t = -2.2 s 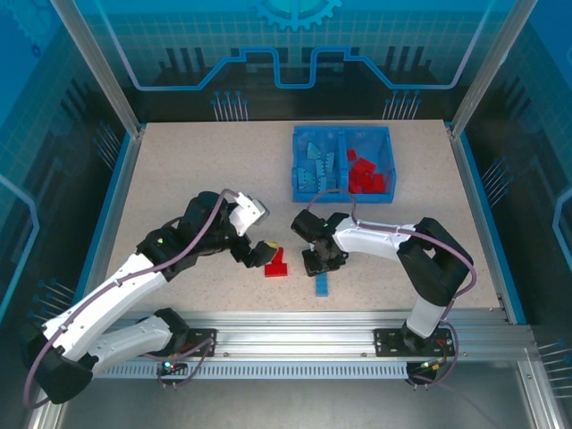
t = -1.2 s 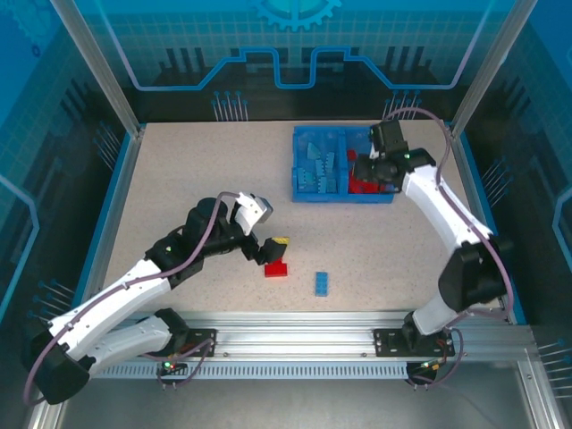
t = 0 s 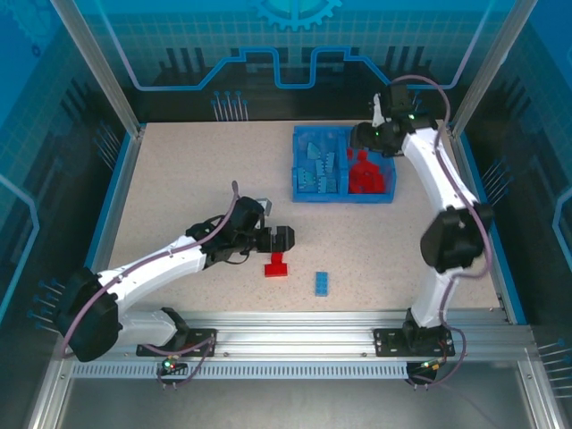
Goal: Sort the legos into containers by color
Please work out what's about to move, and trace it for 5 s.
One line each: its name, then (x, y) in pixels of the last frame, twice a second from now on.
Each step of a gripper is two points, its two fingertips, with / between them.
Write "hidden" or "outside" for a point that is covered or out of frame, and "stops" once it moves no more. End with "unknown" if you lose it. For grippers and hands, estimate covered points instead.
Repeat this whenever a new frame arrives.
blue lego brick: (321, 283) (321, 283) (320, 284) (319, 285) hidden hidden hidden hidden (316, 168) stops
robot's left gripper: (262, 238)/(290, 238) (298, 255)/(328, 262) (303, 281)/(328, 284) (308, 283)/(321, 285) (307, 249)/(317, 250) (324, 163)/(334, 164) (321, 159)/(336, 160) (316, 147)/(334, 150) (272, 108)/(305, 113) (236, 161)/(270, 170) (223, 201)/(255, 218)
robot's right gripper: (355, 143)/(374, 145) (358, 222)/(383, 223) (372, 221)/(400, 225) (371, 225)/(400, 229) (364, 225)/(393, 229) (364, 223)/(393, 228) (368, 222)/(397, 228) (364, 224)/(394, 229) (306, 243)/(334, 236) (265, 258)/(294, 253) (270, 256)/(287, 254)

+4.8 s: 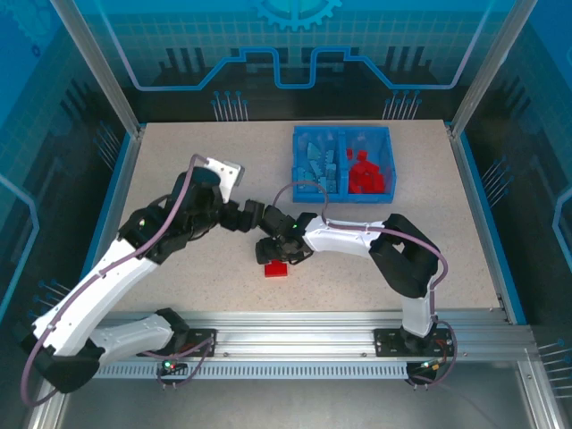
small red lego brick: (277, 255) hidden hidden hidden hidden hidden (373, 156) stops
robot's left gripper: (224, 190)/(258, 204) (225, 215)/(254, 236) (250, 227)/(270, 251) (256, 221)/(277, 243) (250, 226)/(273, 243) (245, 231)/(269, 245) (223, 228)/(254, 237) (206, 236)/(239, 243) (196, 242)/(230, 246) (206, 242)/(238, 250) (246, 245)/(269, 260)
robot's right gripper: (264, 256)/(286, 253) (278, 254)/(287, 254) (297, 227)/(307, 226) (368, 157)/(378, 159) (364, 144)/(377, 146) (364, 156)/(381, 157) (314, 224)/(336, 222) (268, 267)/(300, 265) (261, 271)/(288, 267) (273, 267)/(292, 265) (299, 231)/(318, 233)

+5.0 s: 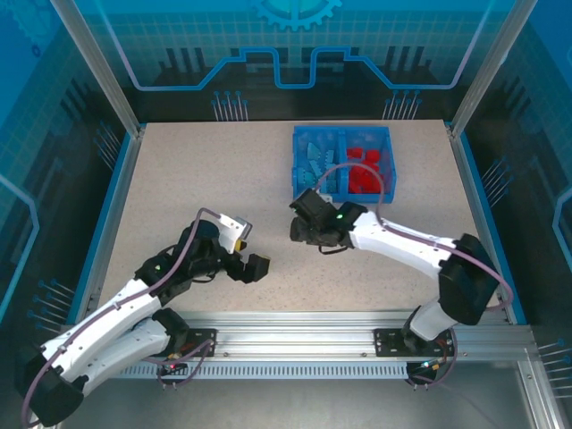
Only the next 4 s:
robot's left gripper: (246, 245)/(269, 260) (259, 234)/(279, 253) (240, 225)/(267, 237) (238, 228)/(266, 238) (219, 216)/(250, 222) (193, 210)/(224, 213) (188, 208)/(219, 208) (187, 202)/(216, 201) (187, 201)/(216, 200)
robot's right gripper: (299, 231)/(317, 234) (357, 180)/(375, 187) (359, 140)/(375, 145) (352, 134)/(375, 140) (365, 160)/(398, 164) (383, 214)/(416, 215) (375, 204)/(406, 203) stops

